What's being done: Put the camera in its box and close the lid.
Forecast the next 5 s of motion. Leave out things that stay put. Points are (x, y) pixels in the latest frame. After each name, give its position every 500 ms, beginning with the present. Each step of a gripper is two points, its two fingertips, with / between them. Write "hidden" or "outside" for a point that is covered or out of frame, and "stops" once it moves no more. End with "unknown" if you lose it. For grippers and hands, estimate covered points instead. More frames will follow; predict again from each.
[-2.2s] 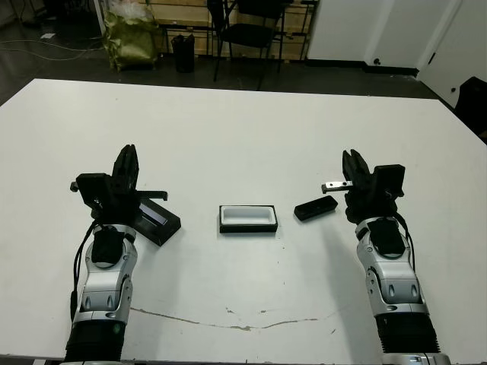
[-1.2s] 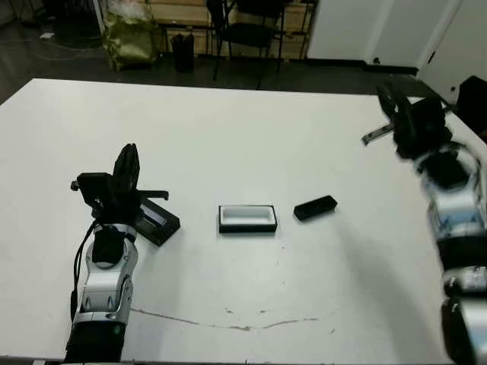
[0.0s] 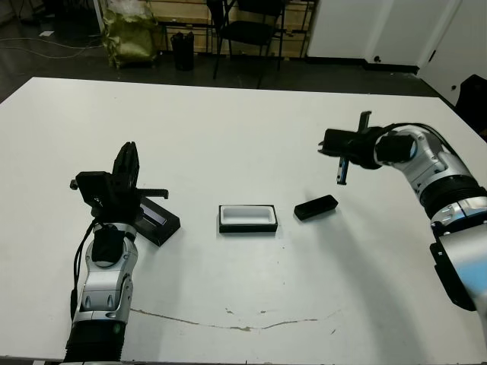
right gripper: (318, 151)/(319, 144) (324, 170)/(324, 163) (325, 179)/(325, 173) (326, 188)/(326, 182) (325, 194)/(325, 188) (324, 196)/(324, 190) (328, 200)/(328, 193) (330, 203)/(330, 196) (329, 205)/(329, 198) stops

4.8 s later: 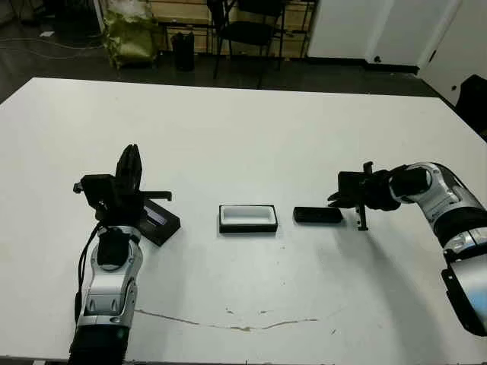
right gripper: (328, 205)/(327, 199) (329, 210)/(328, 204) (330, 211)/(329, 205) (331, 214)/(331, 208) (330, 217)/(329, 211) (332, 220)/(332, 214) (351, 197)/(353, 191) (381, 137)/(386, 132) (355, 154)/(359, 148) (336, 206)/(343, 181) (331, 230)/(343, 181)

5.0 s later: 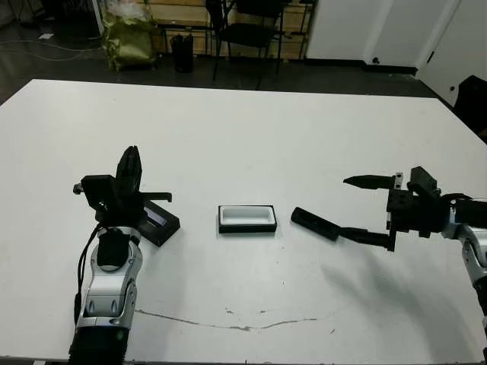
small black camera: (317, 224) (317, 224) (317, 224) (317, 224) (317, 224) (317, 224) (317, 224) (317, 224) (319, 218) (323, 208) (318, 184)
right gripper: (331, 230)/(343, 181) (326, 229)/(340, 188) (322, 228)/(338, 195) (318, 228)/(335, 201) (317, 233)/(333, 203) (316, 238)/(332, 205) (311, 243)/(329, 206) (307, 238)/(325, 208) (315, 226)/(324, 209) (321, 218)/(327, 200) (315, 194)/(320, 177)

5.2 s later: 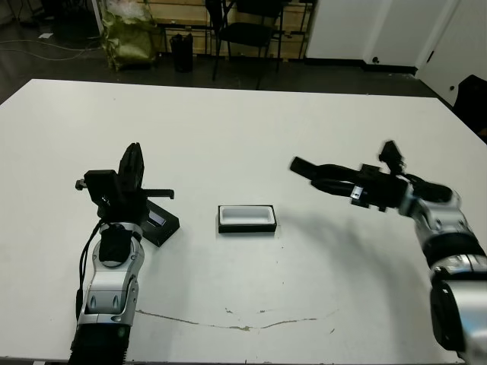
small black camera: (314, 173) (292, 182) (270, 191) (257, 197) (254, 200) (253, 201) (258, 200) (254, 203) (250, 206) (250, 209) (249, 211)
right gripper: (310, 182)/(317, 167) (290, 191)/(294, 175) (269, 199)/(272, 184) (257, 206)/(259, 189) (254, 209)/(255, 192) (254, 211)/(254, 193) (260, 210)/(259, 193) (257, 213)/(255, 195) (254, 216)/(252, 198) (254, 218)/(251, 200) (254, 220)/(250, 202)

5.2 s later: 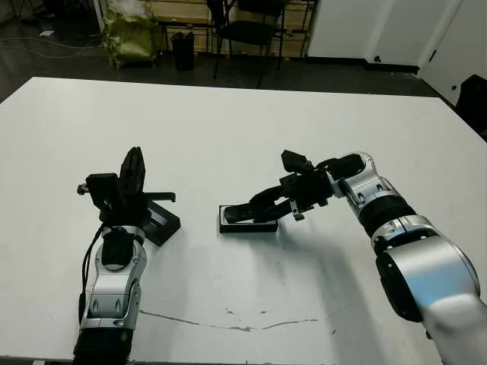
left gripper: (134, 148)/(139, 148) (134, 148)/(139, 148) (134, 148)/(139, 148) (135, 148)/(140, 148) (135, 148)/(140, 148) (135, 148)/(140, 148) (135, 148)/(140, 148) (134, 147)/(139, 147) (128, 142)/(134, 142) (114, 135)/(120, 135) (109, 137)/(115, 139)
right gripper: (253, 221)/(250, 202) (253, 221)/(250, 202) (253, 222)/(249, 203) (249, 223)/(246, 204) (247, 223)/(244, 204) (245, 232)/(239, 203) (243, 238)/(233, 191) (252, 190)/(256, 150) (294, 138)/(308, 121) (351, 126)/(361, 123) (372, 137)/(381, 135)

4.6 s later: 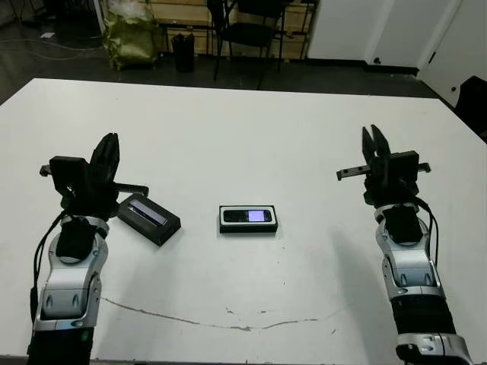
left gripper: (110, 133)/(116, 134) (109, 138)/(115, 140) (93, 157)/(96, 162) (80, 178)/(84, 185) (95, 198)/(98, 207) (103, 209)/(106, 218) (107, 210)/(109, 220) (110, 212)/(112, 221) (114, 213)/(115, 222) (119, 212)/(120, 221) (124, 211)/(125, 219)
right gripper: (363, 126)/(372, 125) (374, 139)/(384, 138) (374, 138)/(384, 138) (376, 138)/(385, 137) stops

